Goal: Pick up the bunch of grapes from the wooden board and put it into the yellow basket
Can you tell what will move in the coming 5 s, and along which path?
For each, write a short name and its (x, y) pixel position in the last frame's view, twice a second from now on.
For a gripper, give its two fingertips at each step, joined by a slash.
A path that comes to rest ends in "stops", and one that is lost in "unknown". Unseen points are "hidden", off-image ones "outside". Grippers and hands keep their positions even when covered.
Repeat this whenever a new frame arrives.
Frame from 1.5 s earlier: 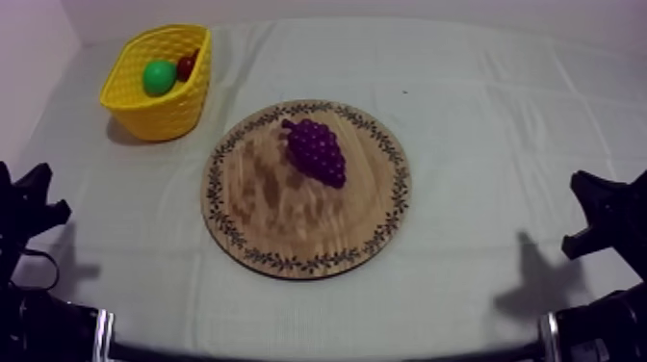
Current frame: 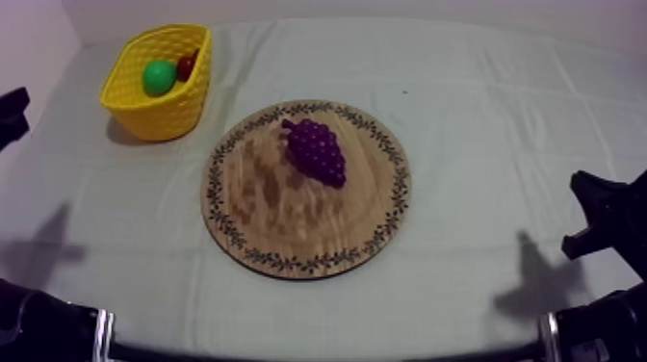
purple bunch of grapes: (315, 153) (315, 153) (315, 153) (315, 153) (315, 153) (315, 153) (315, 153) (316, 154) (317, 157) (311, 156) (249, 139)
robot's left gripper: (29, 104)/(29, 104) (62, 4)/(62, 4) outside (226, 44)/(226, 44) (258, 104)/(262, 106) (235, 124)/(307, 136) (262, 132)/(335, 139) (283, 143)/(349, 148) (289, 148)/(350, 155) (293, 147)/(341, 154) (248, 124)/(296, 140)

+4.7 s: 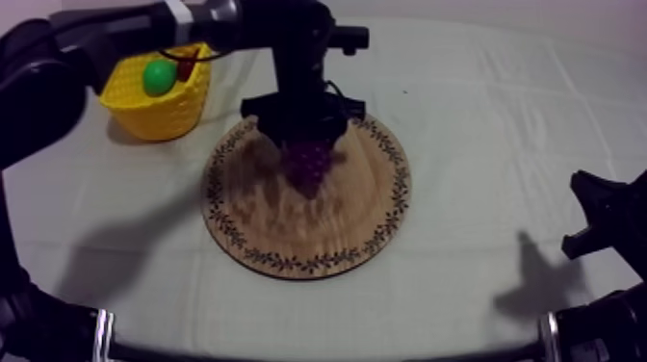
purple bunch of grapes: (306, 155) (211, 128) (134, 44) (145, 26) (160, 60) (158, 77) (156, 94) stops
robot's left gripper: (284, 141)/(332, 151) (207, 113)/(252, 134) (133, 34)/(174, 47) (138, 24)/(178, 26) (154, 53)/(191, 58) (130, 46)/(183, 47) (111, 12)/(136, 12) (59, 4)/(60, 4) (36, 70)/(36, 70) (52, 161)/(53, 161) (55, 171)/(55, 171)

